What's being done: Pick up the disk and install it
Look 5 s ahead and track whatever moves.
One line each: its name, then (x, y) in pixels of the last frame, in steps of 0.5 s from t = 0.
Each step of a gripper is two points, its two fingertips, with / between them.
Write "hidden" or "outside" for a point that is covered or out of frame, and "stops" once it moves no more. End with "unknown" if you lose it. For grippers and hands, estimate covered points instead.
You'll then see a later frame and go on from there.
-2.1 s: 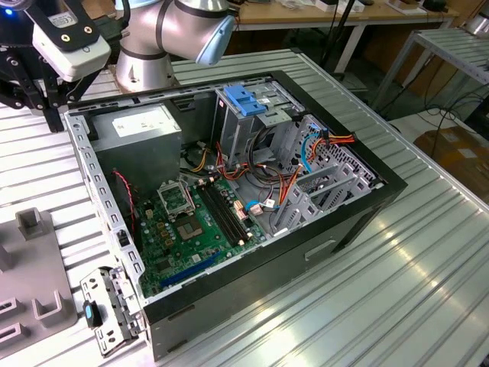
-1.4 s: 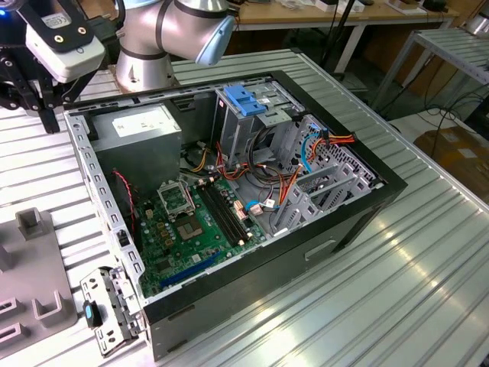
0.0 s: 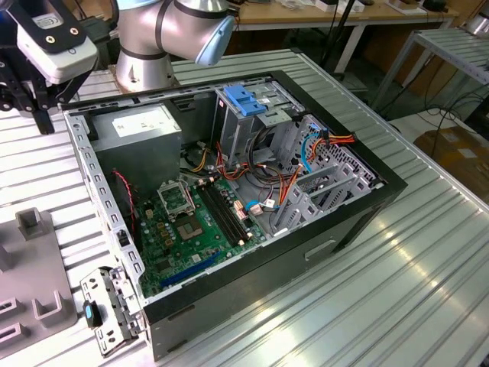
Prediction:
gripper: (54, 135)/(53, 135) (52, 136)/(51, 136) (48, 137)/(48, 137) (46, 137)/(45, 137) (43, 138)/(42, 138) (40, 138)/(40, 138) (37, 139)/(36, 139) (34, 140)/(34, 140) (31, 141)/(30, 141) (26, 142)/(25, 142) (20, 142)/(20, 143)

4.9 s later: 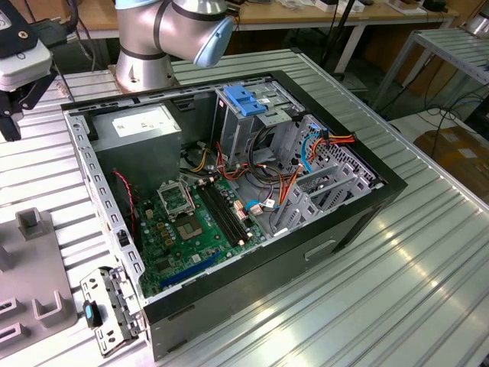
gripper: (21, 142)/(21, 143) (17, 143)/(17, 143) (14, 143)/(13, 143) (14, 143)/(13, 143) outside outside outside outside outside outside outside

